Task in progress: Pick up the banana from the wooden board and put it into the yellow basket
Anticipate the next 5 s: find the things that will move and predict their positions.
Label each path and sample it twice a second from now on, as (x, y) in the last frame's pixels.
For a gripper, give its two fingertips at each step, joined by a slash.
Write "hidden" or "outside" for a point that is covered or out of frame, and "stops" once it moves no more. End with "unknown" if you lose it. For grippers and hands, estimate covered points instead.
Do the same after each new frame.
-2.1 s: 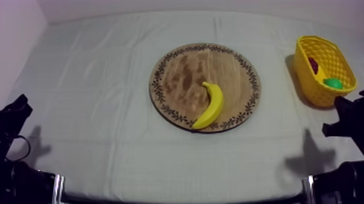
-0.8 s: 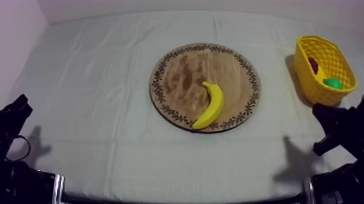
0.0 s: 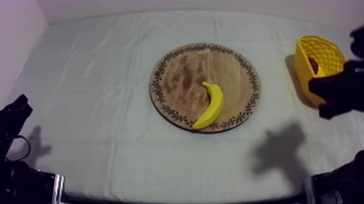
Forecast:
robot's right gripper: (311, 82)/(312, 82) (281, 53)/(281, 53) (249, 50)/(249, 50) (238, 43)/(244, 42) (226, 45)/(266, 38) (222, 74)/(264, 64) (207, 97)/(247, 88) (198, 109)/(235, 100) (196, 106)/(231, 100) (207, 107)/(226, 104) (210, 102)/(226, 99)

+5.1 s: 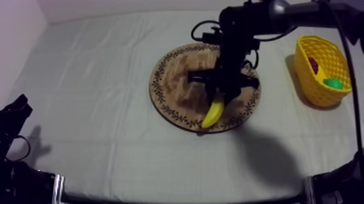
yellow banana: (215, 103) (226, 63) (243, 32) (277, 22) (317, 22) (346, 26) (348, 43) (334, 64) (324, 71) stops
robot's right gripper: (211, 99)/(226, 96) (221, 59)/(236, 56) (238, 23)/(254, 22) (270, 18)/(285, 17) (319, 15)/(332, 16) (349, 25)/(360, 26) (346, 38)/(357, 39) (329, 66)/(342, 65) (314, 64)/(341, 64) (319, 58)/(347, 59) (328, 56)/(356, 58)

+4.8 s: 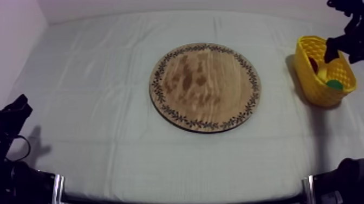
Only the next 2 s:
robot's right gripper: (325, 57)/(353, 58) (333, 57)/(351, 59) (339, 82)/(346, 81) (339, 104)/(339, 104) (343, 101)/(343, 101)

